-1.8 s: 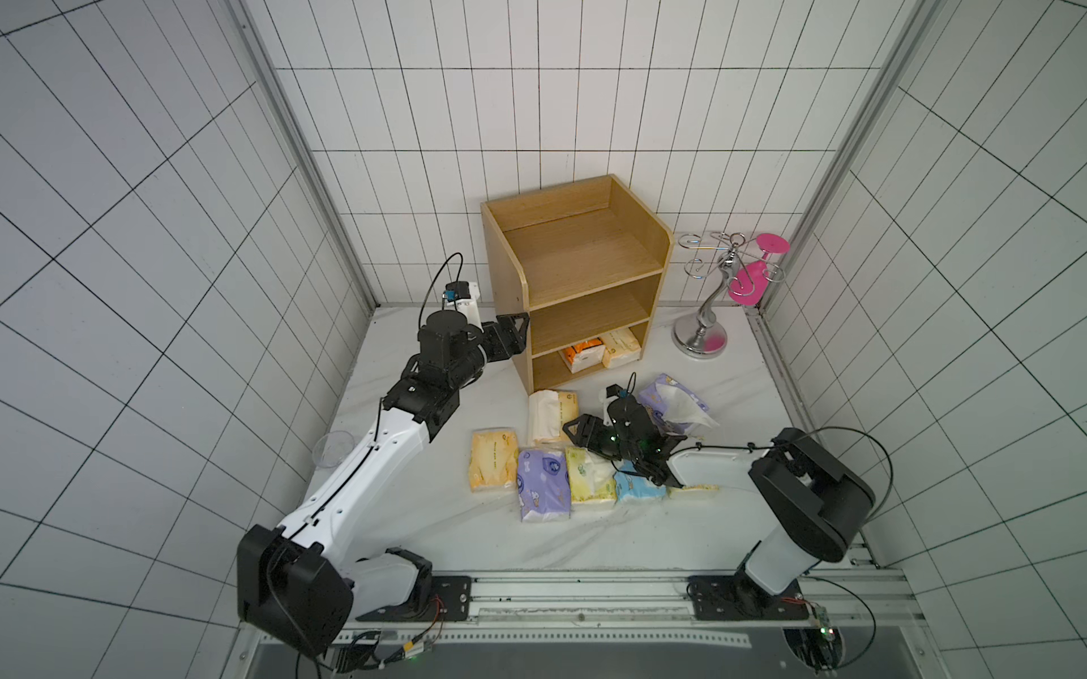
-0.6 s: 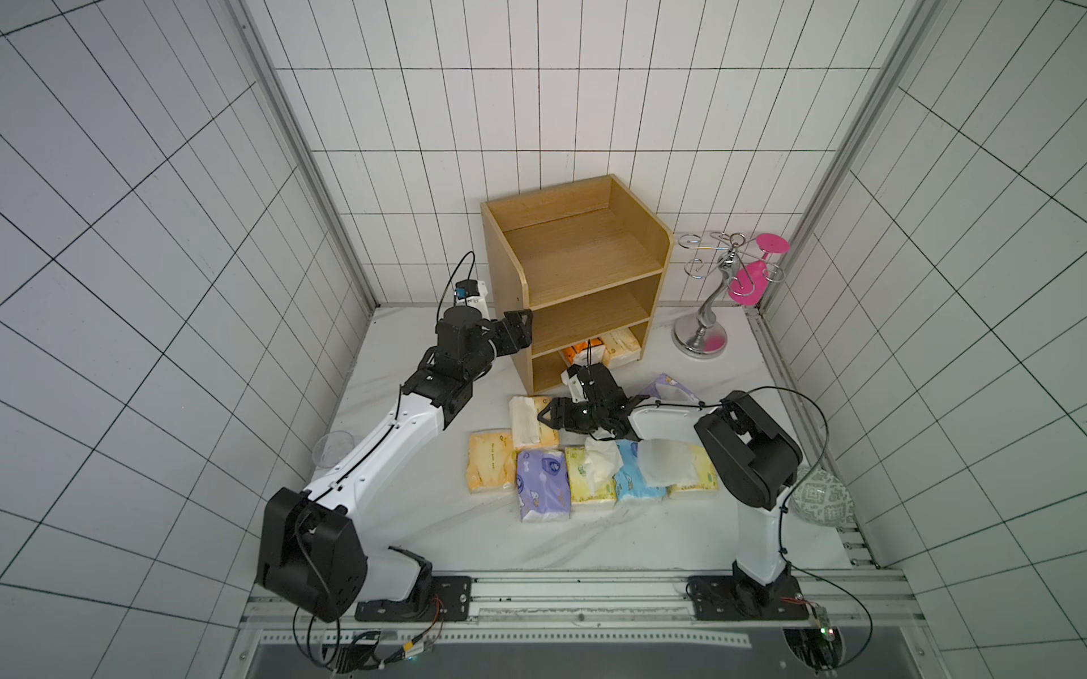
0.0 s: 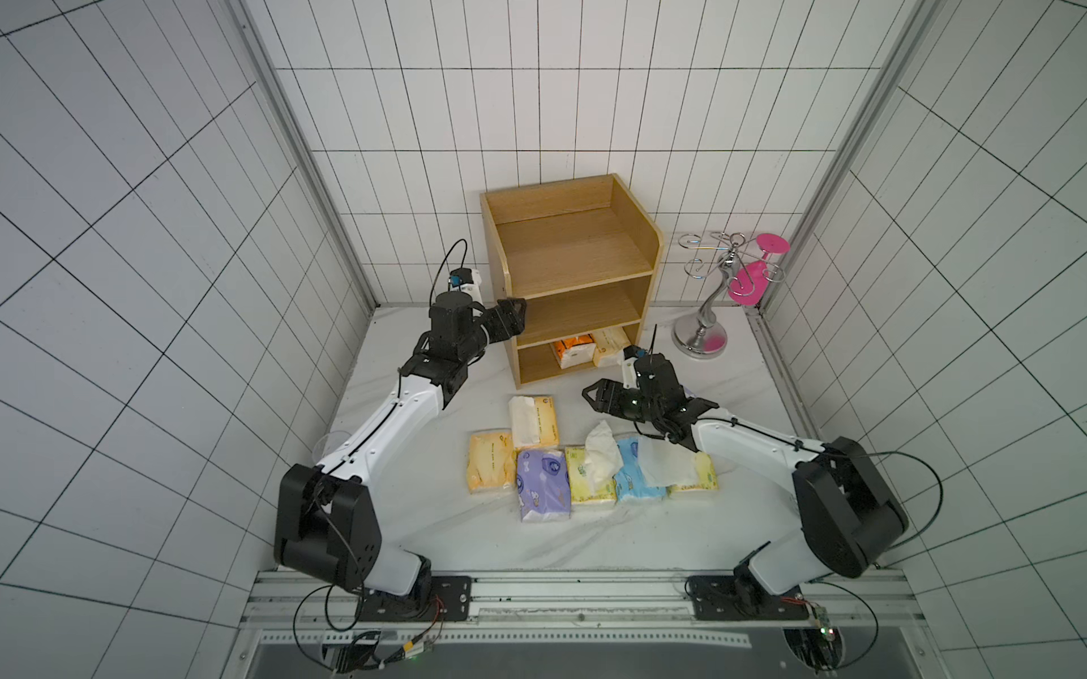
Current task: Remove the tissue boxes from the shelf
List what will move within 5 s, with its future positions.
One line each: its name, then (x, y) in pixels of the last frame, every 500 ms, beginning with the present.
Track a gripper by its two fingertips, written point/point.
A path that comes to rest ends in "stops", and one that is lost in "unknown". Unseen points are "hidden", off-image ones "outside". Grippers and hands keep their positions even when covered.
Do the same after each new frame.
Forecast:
bright orange tissue pack: (572, 346) (570, 345) (569, 345) (565, 343) (564, 343) (564, 351) (574, 374) (584, 396) (589, 404) stops
pale orange pack with white tissue: (535, 421) (535, 421) (535, 421) (535, 421) (535, 421) (535, 421) (537, 432) (540, 442) stops
purple tissue pack: (543, 484) (543, 484) (543, 484) (543, 484) (543, 484) (543, 484) (538, 499) (532, 515) stops
robot's right gripper: (583, 392)/(603, 399) (586, 364)/(599, 379) (583, 338)/(593, 355) (576, 335)/(585, 351) (575, 343)/(577, 346) (577, 362)/(578, 363) (581, 403)/(582, 403) (605, 416)/(606, 416) (602, 437)/(609, 441) (608, 416)/(629, 425) (584, 401)/(602, 408)

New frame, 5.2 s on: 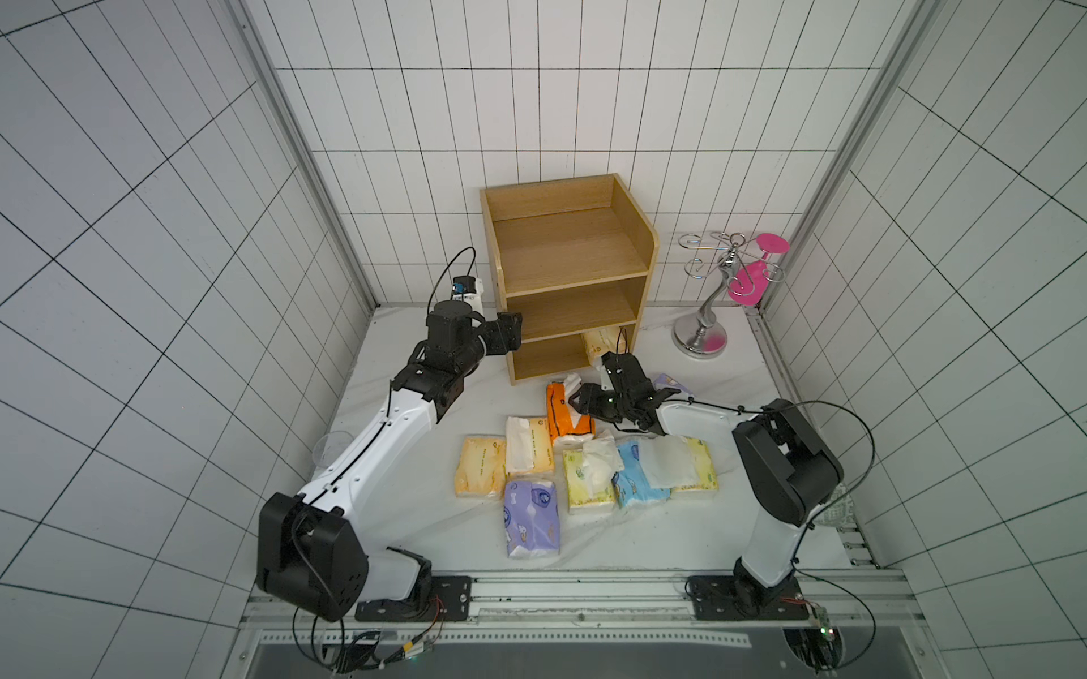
pale orange tissue pack: (605, 341) (605, 341) (604, 341) (601, 342) (597, 352) (605, 386) (606, 393) stops
robot's left gripper: (486, 320)/(521, 317) (489, 317)/(523, 314) (492, 313)/(525, 310) (491, 315)/(524, 312) (496, 320)/(528, 316) (496, 318)/(529, 316) (466, 314)/(503, 307) (399, 365)/(439, 348) (391, 376)/(430, 359) (390, 380)/(430, 365) (400, 399)/(439, 386)
robot's right gripper: (570, 400)/(587, 406) (611, 357)/(625, 371) (603, 348)/(611, 365) (604, 353)/(606, 357) (602, 366)/(602, 367) (609, 404)/(610, 405) (617, 391)/(646, 413) (728, 367)/(774, 386) (752, 384)/(794, 404) (757, 376)/(799, 396) (746, 390)/(787, 410)

